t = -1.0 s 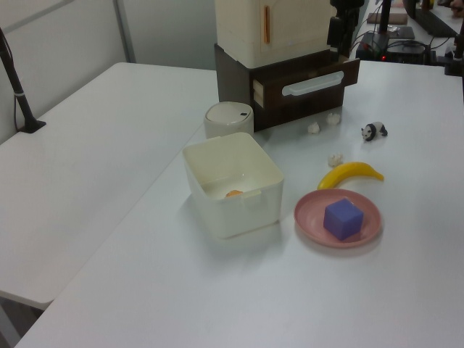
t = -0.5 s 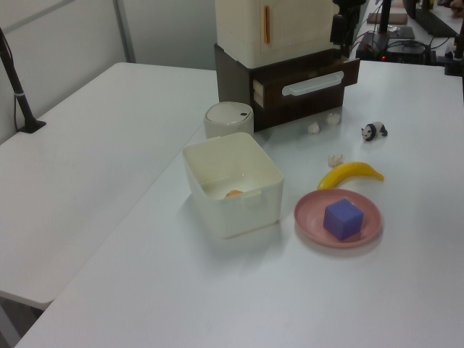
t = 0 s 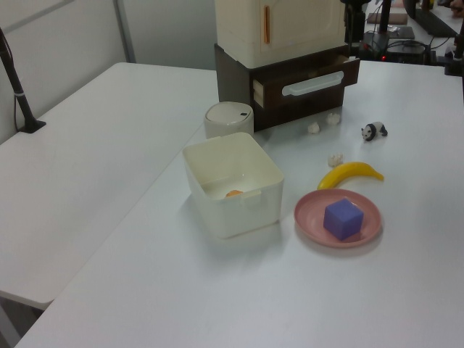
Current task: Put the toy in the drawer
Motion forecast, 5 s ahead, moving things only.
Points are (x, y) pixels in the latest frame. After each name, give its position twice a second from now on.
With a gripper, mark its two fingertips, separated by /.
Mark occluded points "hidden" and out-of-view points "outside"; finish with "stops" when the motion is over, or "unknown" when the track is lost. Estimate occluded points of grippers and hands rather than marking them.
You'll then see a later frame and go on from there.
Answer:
black and white panda toy: (374, 131) (374, 131) (374, 131) (374, 131) (374, 131) (373, 129) (369, 123) (353, 94) (335, 58) (324, 36) (319, 29)
gripper: (349, 43)/(352, 55) (355, 56)/(369, 69) (361, 78)/(377, 91) (353, 93)/(369, 108) (358, 104)/(375, 120) (365, 120)/(383, 133) (370, 125)/(377, 132) (354, 96)/(358, 104) (339, 67)/(337, 73) (326, 46)/(319, 50) (322, 39)/(314, 43)

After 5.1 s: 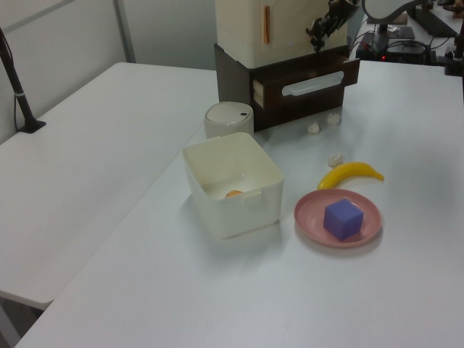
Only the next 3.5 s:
black and white panda toy: (318, 29) (315, 69) (315, 75) stops
gripper: (322, 40)/(314, 44) (327, 37)/(311, 44) (329, 34)/(310, 42) (342, 41)/(323, 51) (359, 33)/(346, 46) (350, 43)/(338, 56) (345, 43)/(333, 55) (344, 40)/(329, 50)

